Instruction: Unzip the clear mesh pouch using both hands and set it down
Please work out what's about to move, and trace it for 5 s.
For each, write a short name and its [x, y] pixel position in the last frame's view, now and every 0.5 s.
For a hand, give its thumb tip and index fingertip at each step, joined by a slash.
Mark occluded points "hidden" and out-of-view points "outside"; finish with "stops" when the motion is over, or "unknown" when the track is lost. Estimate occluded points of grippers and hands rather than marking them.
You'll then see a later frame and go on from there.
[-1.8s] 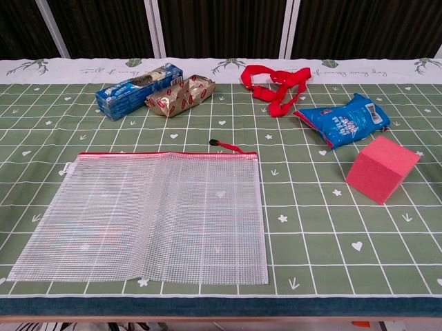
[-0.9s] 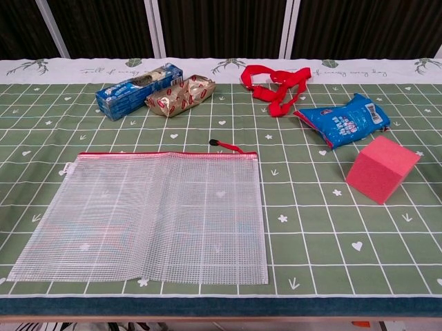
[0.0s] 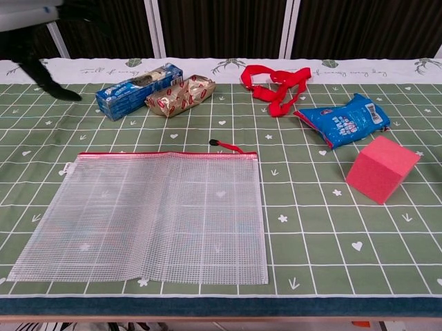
clear mesh zipper pouch: [152, 218] [152, 218] [152, 218] [152, 218] [152, 218] [152, 218] [152, 217] [176, 199] [211, 176] [234, 160] [240, 158]
left robot hand: [80, 99]/[110, 36] [163, 108]/[181, 77] [198, 126]/[208, 108] [214, 143]/[221, 130] [220, 150]/[226, 140] [222, 151]/[227, 143] [227, 141]/[232, 133] [247, 99]/[254, 92] [273, 56]/[280, 48] [292, 29]/[299, 19] [296, 25]/[303, 15]
right robot hand: outside outside outside outside outside outside outside outside outside [372, 90]/[373, 68] [317, 74]/[321, 62]

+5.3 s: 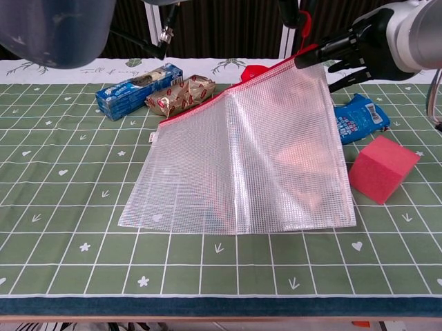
clear mesh zipper pouch: [244, 157] [244, 154] [244, 151] [245, 150] [245, 150] [246, 146] [258, 137] [271, 121] [272, 101] [267, 83] [271, 72]
left robot hand: [298, 24]/[305, 14] [294, 20]/[302, 11] [292, 18]/[301, 9] [293, 17]/[301, 8] [294, 17]/[302, 8] [291, 17]/[299, 8] [261, 19]/[267, 9] [243, 28]/[250, 15] [217, 23]/[225, 10] [172, 9]/[180, 1] [146, 0]/[155, 0]
right robot hand: [296, 63]/[304, 55] [301, 55]/[308, 51] [307, 51]/[312, 48] [308, 49]/[314, 47] [308, 48]/[314, 46] [308, 41]/[314, 39] [316, 28]/[321, 28] [325, 10]/[332, 11] [346, 0]/[352, 0] [366, 0]/[373, 0] outside

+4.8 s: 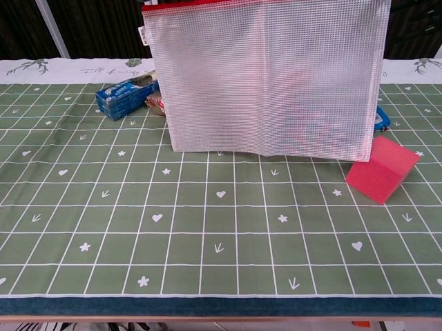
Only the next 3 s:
clear mesh zipper pouch: [268, 74] [275, 68] [279, 65] [278, 70] [278, 141] stops
left robot hand: [146, 0]/[155, 0] outside outside outside [124, 17]/[145, 0] [84, 46]/[97, 0] outside
right robot hand: outside outside outside outside [371, 10]/[378, 0] [407, 40]/[420, 14] outside

